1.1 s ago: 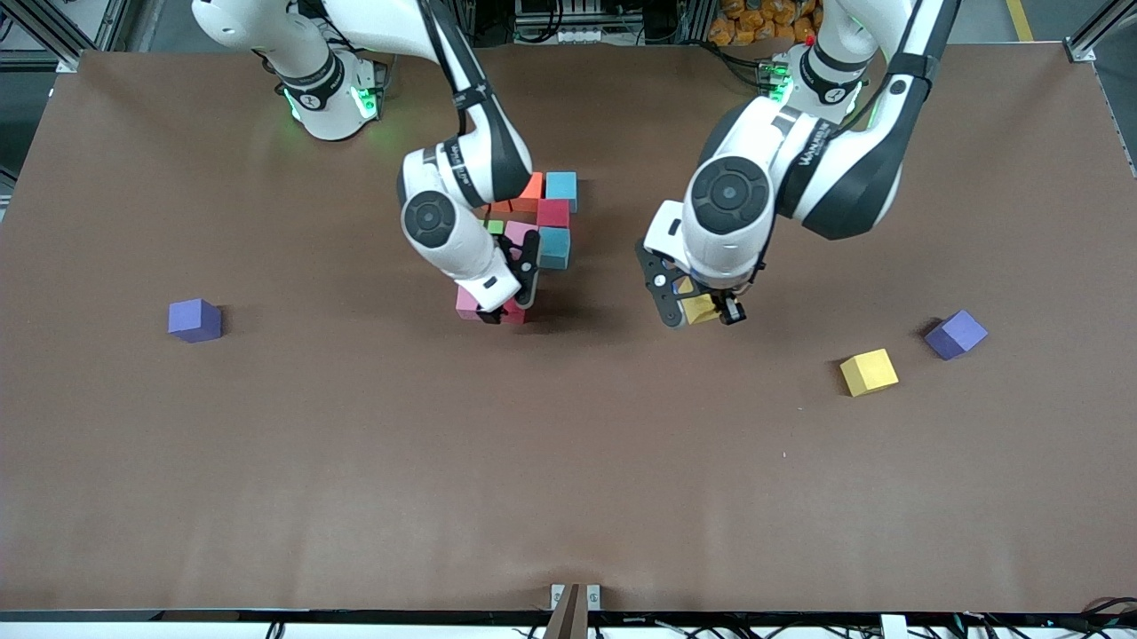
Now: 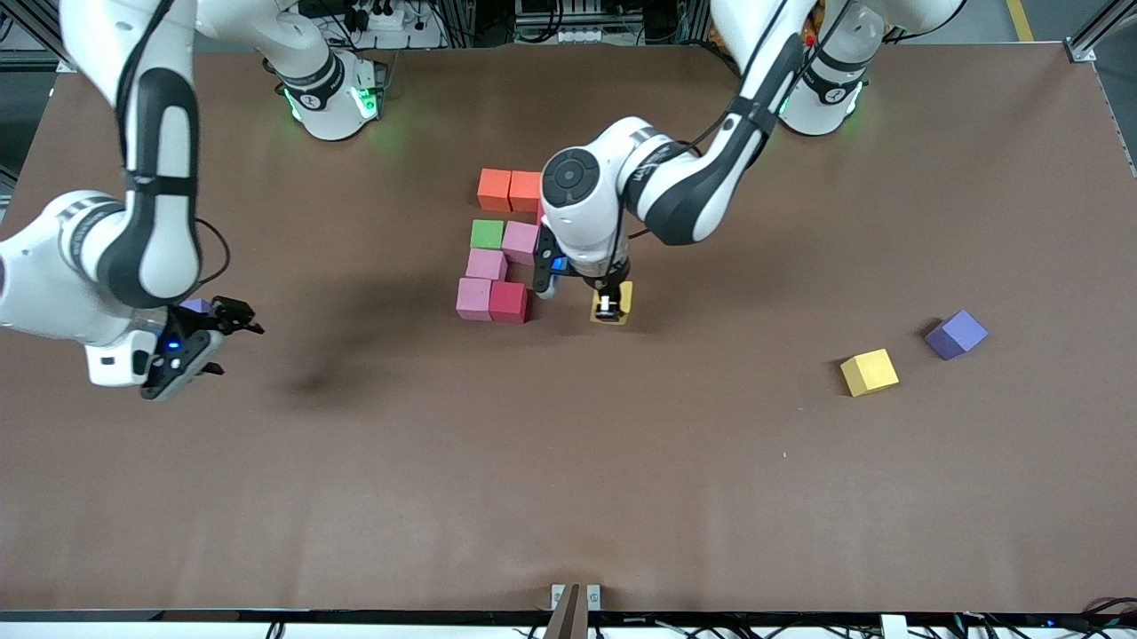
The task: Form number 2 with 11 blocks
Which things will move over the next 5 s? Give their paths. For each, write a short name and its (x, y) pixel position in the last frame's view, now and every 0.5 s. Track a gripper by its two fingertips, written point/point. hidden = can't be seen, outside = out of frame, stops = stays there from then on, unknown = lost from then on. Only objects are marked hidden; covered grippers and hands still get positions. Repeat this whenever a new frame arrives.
yellow block: (611, 302) (588, 304) (568, 304) (555, 302) (552, 302) stops
robot's left gripper: (617, 287)/(615, 313) (592, 291)/(589, 317) (571, 288)/(569, 313) (560, 285)/(560, 311) (555, 285)/(556, 310) (554, 287)/(555, 311) (552, 288)/(553, 312) (551, 286)/(552, 314) (542, 274)/(543, 317) (548, 234)/(558, 281) (641, 247)/(672, 297)
robot's right gripper: (224, 368)/(261, 330) (196, 360)/(234, 326) (161, 355)/(199, 318) (166, 357)/(210, 325) (176, 346)/(227, 321) (185, 315)/(239, 299) (169, 256)/(228, 241) (151, 229)/(212, 215) (146, 234)/(210, 221) stops

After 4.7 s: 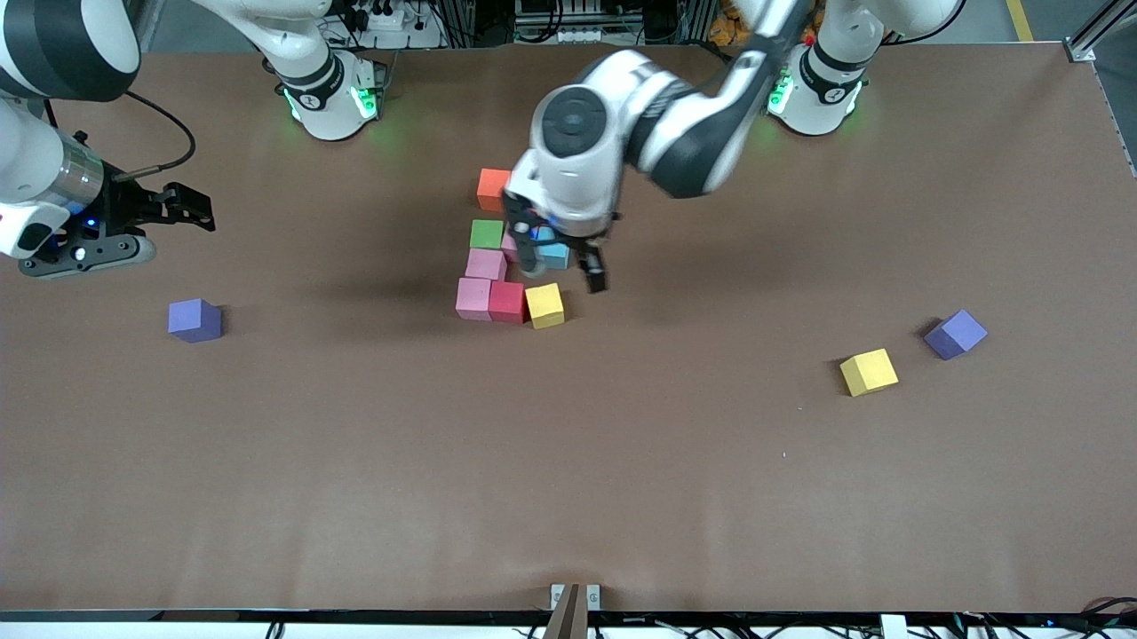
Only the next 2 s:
robot's left gripper: (573, 232)/(590, 282) (700, 256)/(747, 303) (921, 274)/(996, 306) (1001, 249)/(1078, 264) (938, 195)/(1015, 197)

